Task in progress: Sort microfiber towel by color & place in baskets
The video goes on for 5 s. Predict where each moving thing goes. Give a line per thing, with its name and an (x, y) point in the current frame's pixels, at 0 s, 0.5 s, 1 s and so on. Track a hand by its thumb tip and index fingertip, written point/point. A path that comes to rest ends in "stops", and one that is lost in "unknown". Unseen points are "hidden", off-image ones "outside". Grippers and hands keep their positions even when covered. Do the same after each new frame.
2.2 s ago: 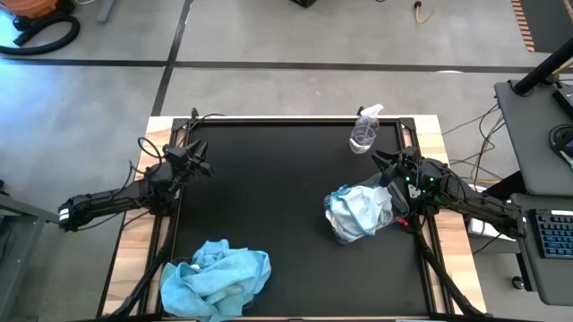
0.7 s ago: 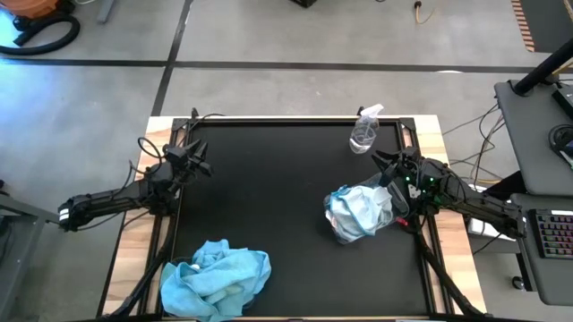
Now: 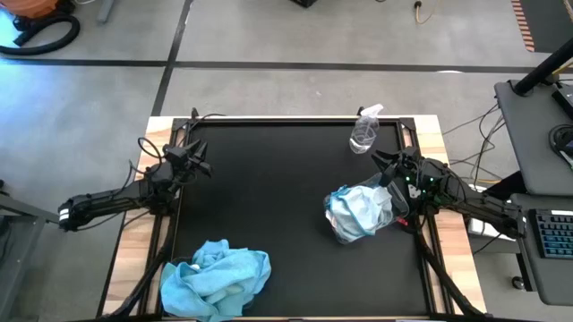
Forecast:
black-gloved hand: outside outside outside outside outside outside (571, 277)/(562, 265) (566, 268)/(549, 259) stops

